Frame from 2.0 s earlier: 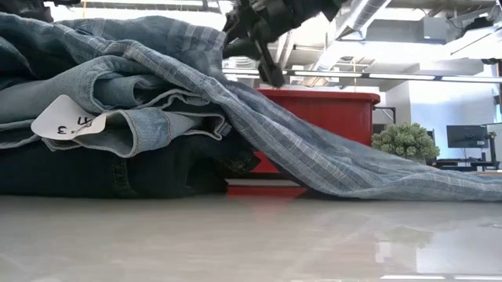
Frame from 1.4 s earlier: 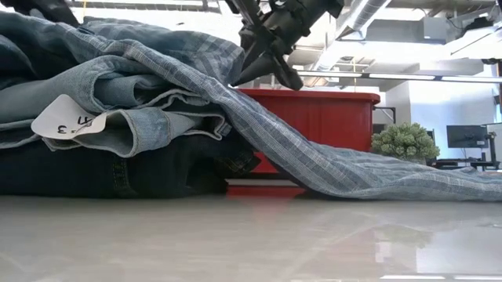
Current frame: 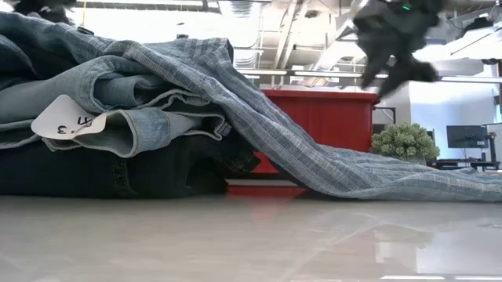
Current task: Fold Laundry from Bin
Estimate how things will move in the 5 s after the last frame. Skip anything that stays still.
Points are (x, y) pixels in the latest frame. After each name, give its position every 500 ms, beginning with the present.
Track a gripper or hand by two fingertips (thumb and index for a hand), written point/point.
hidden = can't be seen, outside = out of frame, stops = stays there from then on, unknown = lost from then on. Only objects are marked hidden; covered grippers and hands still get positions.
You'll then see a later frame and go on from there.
blue striped button-up shirt: (242, 114) (242, 114) (238, 118) (235, 119) (258, 95) (267, 93) (252, 88) (206, 70) (169, 55) (168, 57) (164, 56)
robot's left gripper: (67, 48)/(72, 37) (171, 32)/(173, 19) (179, 41)/(181, 27) (172, 49)/(175, 36) (232, 14)/outside (220, 76)/(227, 66) (190, 96)/(195, 87) outside outside outside (131, 21)/(126, 8)
robot's right gripper: (359, 83)/(373, 95) (438, 154)/(463, 156) (429, 185)/(458, 193) (407, 180)/(408, 181) (444, 118)/(445, 118) (457, 79)/(458, 79) (356, 28)/(357, 30) outside outside outside outside

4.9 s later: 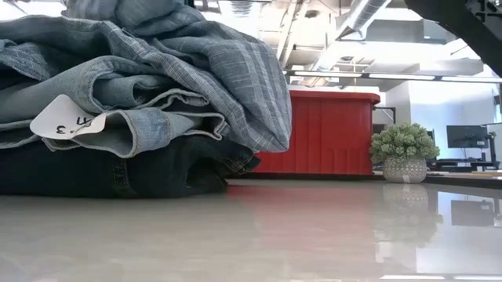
blue striped button-up shirt: (166, 58) (157, 47) (145, 49) (145, 49) (145, 49) (145, 49) (144, 49) (143, 49) (143, 50) stops
robot's left gripper: (136, 8)/outside (72, 59)/(68, 53) outside outside (101, 23)/outside (76, 41)/(69, 20) outside (73, 9)/(69, 3) outside outside (31, 39)/(12, 35)
robot's right gripper: outside outside (289, 20)/(290, 32) (309, 50)/(313, 69) (314, 43)/(317, 66) (313, 43)/(316, 66) (297, 8)/(297, 36) (262, 24)/(263, 52) (264, 31)/(265, 57) (264, 32)/(265, 58) (267, 39)/(268, 64)

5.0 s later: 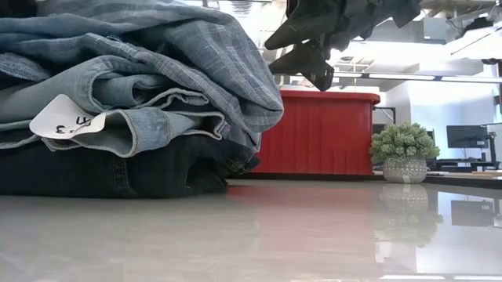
blue striped button-up shirt: (145, 53) (142, 53) (139, 53) (136, 51) (136, 46) (140, 45) stops
hand on the left: outside outside outside outside (434, 169)/(431, 177) (449, 169)/(444, 178) (468, 170)/(461, 179) outside outside outside outside
robot's left gripper: (31, 39)/(12, 35) (29, 15)/(29, 15) (28, 14)/(28, 14) outside outside (103, 11)/(102, 5) (99, 66)/(93, 66) (111, 77)/(102, 83) (92, 64)/(92, 64) (46, 50)/(46, 50) (27, 48)/(27, 48)
robot's right gripper: (267, 39)/(268, 64) (270, 35)/(270, 61) (258, 51)/(255, 73) (261, 22)/(257, 46) (220, 38)/(223, 57) (209, 33)/(212, 52) (211, 38)/(215, 56) (213, 42)/(217, 60) (214, 46)/(218, 63) outside (155, 35)/(164, 55)

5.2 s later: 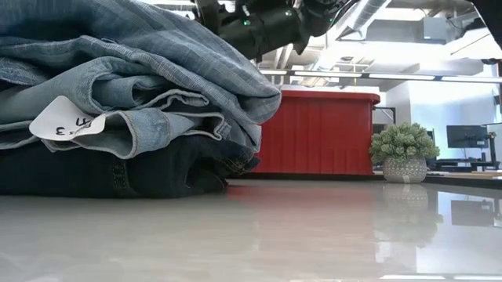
blue striped button-up shirt: (141, 47) (141, 46) (140, 45) (140, 45) (140, 45) (140, 44) (140, 42) (148, 27) (247, 13) (360, 27) (407, 91)
robot's left gripper: (33, 39)/(31, 37) outside (135, 56)/(138, 49) (122, 77)/(125, 74) (132, 73)/(135, 70) (124, 79)/(132, 69) (121, 81)/(129, 70) (124, 51)/(131, 33) outside outside outside
robot's right gripper: (152, 57)/(162, 76) (154, 47)/(164, 65) (188, 34)/(194, 49) (242, 22)/(248, 45) (264, 44)/(271, 66) (248, 60)/(261, 101) (225, 49)/(232, 91) (235, 27)/(235, 31) outside outside outside

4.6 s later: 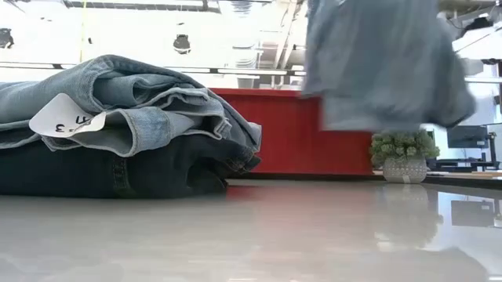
blue striped button-up shirt: (383, 31) (413, 106) (419, 126) (414, 127) (404, 125) (384, 122) (355, 115) (325, 106) (325, 110) (325, 110) (325, 106)
robot's left gripper: outside outside outside outside (317, 32)/outside (299, 63)/(302, 9) (302, 20)/(302, 20) (281, 11)/(281, 11) (275, 21)/(275, 21) (275, 20)/(275, 20) outside
robot's right gripper: outside outside (422, 1)/(417, 6) (421, 0)/(415, 5) (405, 0)/(400, 5) (369, 2)/(366, 7) outside outside outside/(396, 11) (410, 3)/(379, 50) (422, 39)/(421, 41)

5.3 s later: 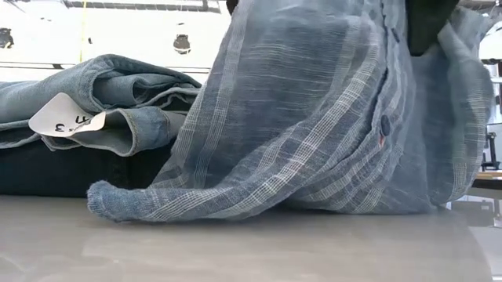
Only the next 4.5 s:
blue striped button-up shirt: (325, 103) (324, 105) (322, 107) (320, 92) (318, 64) (316, 37) (343, 61) (370, 89) (382, 127) (394, 145)
robot's left gripper: outside (315, 4)/outside (314, 56)/(323, 3) (322, 29)/(323, 25) outside outside outside outside (339, 61)/(339, 61) (329, 116)/(333, 109)
robot's right gripper: (418, 46)/(417, 47) (416, 44)/(415, 46) (402, 47)/(402, 49) (394, 18)/(393, 20) outside outside (383, 4)/(382, 5) outside (446, 57)/(445, 59) (439, 116)/(438, 122)

